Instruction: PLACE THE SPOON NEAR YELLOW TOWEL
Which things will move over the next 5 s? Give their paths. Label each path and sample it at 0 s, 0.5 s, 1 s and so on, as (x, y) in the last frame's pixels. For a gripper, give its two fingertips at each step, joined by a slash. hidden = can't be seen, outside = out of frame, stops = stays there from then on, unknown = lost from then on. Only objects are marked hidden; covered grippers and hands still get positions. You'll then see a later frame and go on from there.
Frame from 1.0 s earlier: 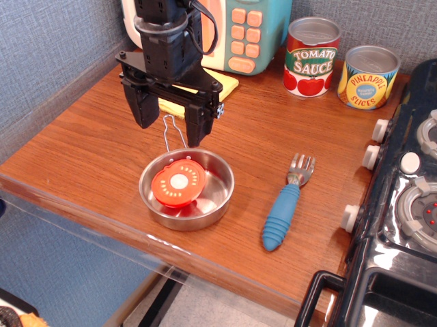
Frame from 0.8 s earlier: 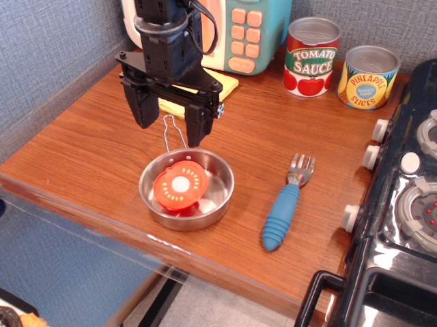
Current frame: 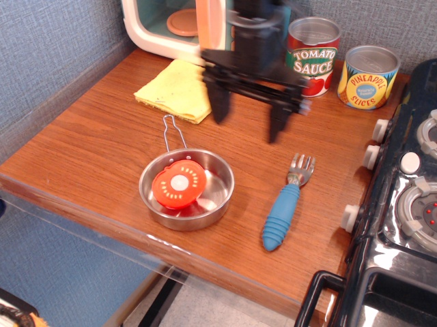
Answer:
blue-handled metal fork: (286, 203) (286, 203) (286, 203) (297, 204) (305, 148) (192, 121) (85, 104) (82, 130) (87, 146) stops
black robot gripper: (219, 123)/(272, 142) (256, 179)/(306, 203) (268, 202)/(315, 223) (285, 202)/(314, 215) (294, 145)/(320, 154) (188, 119)/(209, 128) (76, 104)/(97, 112) (74, 129)/(93, 137) (77, 146)/(96, 153) (71, 139)/(108, 150) (79, 99)/(126, 112)

